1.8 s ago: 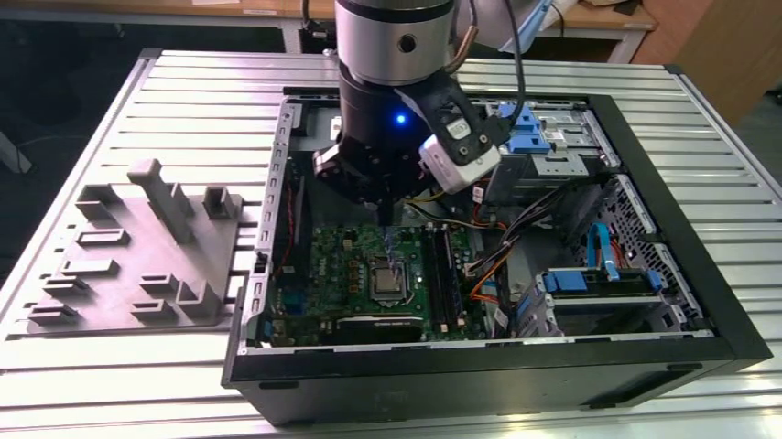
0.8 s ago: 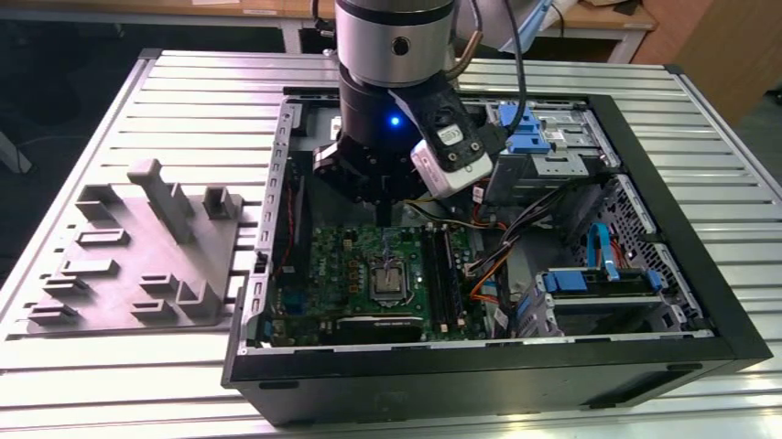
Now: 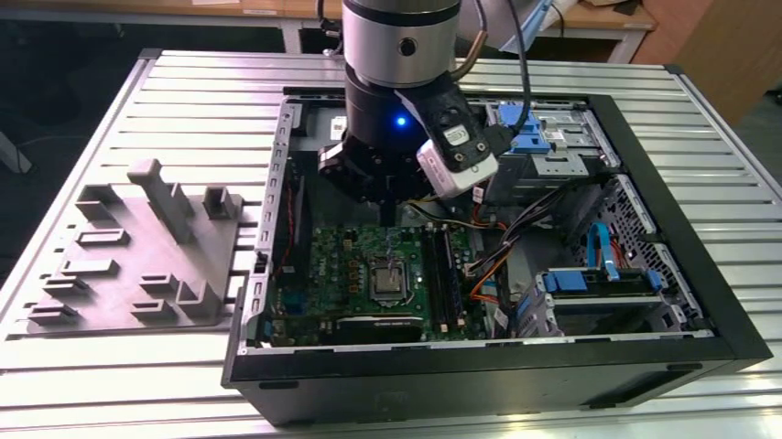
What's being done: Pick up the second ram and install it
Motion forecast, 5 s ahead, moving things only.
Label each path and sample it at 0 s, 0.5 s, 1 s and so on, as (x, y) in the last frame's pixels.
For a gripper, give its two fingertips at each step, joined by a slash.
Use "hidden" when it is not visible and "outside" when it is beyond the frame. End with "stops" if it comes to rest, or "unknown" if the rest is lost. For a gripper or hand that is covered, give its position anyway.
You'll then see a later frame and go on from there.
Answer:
RAM stick: (389, 226) (393, 226) (397, 226) (401, 226) (404, 226) (405, 228) (408, 228) (411, 229) (416, 229) (423, 230) (431, 230)
gripper: (391, 228)/(389, 228) (400, 228)/(399, 228) (405, 228)/(404, 228) (405, 226)/(404, 226) (405, 227)/(404, 227) (406, 229)/(405, 229) (411, 230)/(409, 230) (413, 230)/(411, 230) (417, 230)/(416, 230) (424, 230)/(423, 230) (432, 230)/(430, 230)

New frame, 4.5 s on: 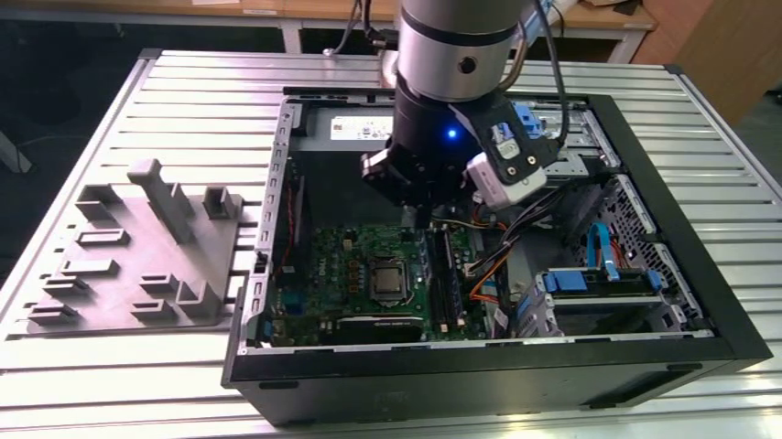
RAM stick: (423, 230) (431, 230) (435, 231) (436, 232) (436, 233) (436, 236) (437, 238) (439, 241) (441, 244) (442, 247) (444, 251)
gripper: (424, 230)/(423, 230) (432, 230)/(430, 230) (436, 230)/(435, 230) (437, 230)/(436, 230) (437, 231)/(436, 231) (437, 233)/(435, 233) (437, 235)/(436, 235) (441, 236)/(439, 237) (441, 240)/(440, 240) (444, 243)/(443, 243) (448, 245)/(447, 245)

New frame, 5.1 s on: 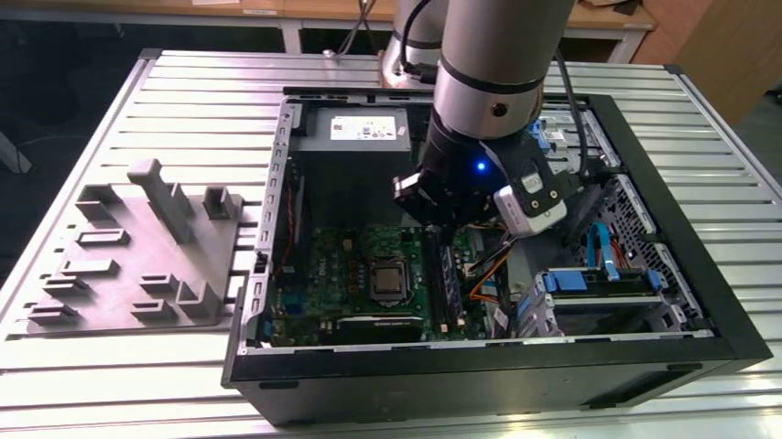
RAM stick: (445, 251) (446, 255) (448, 258) (449, 260) (450, 262) (449, 264) (448, 265) (447, 266) stops
gripper: (448, 246)/(447, 246) (448, 250)/(447, 250) (450, 254)/(449, 254) (452, 256)/(451, 256) (452, 258)/(451, 258) (452, 258)/(451, 258) (451, 260)/(450, 260) stops

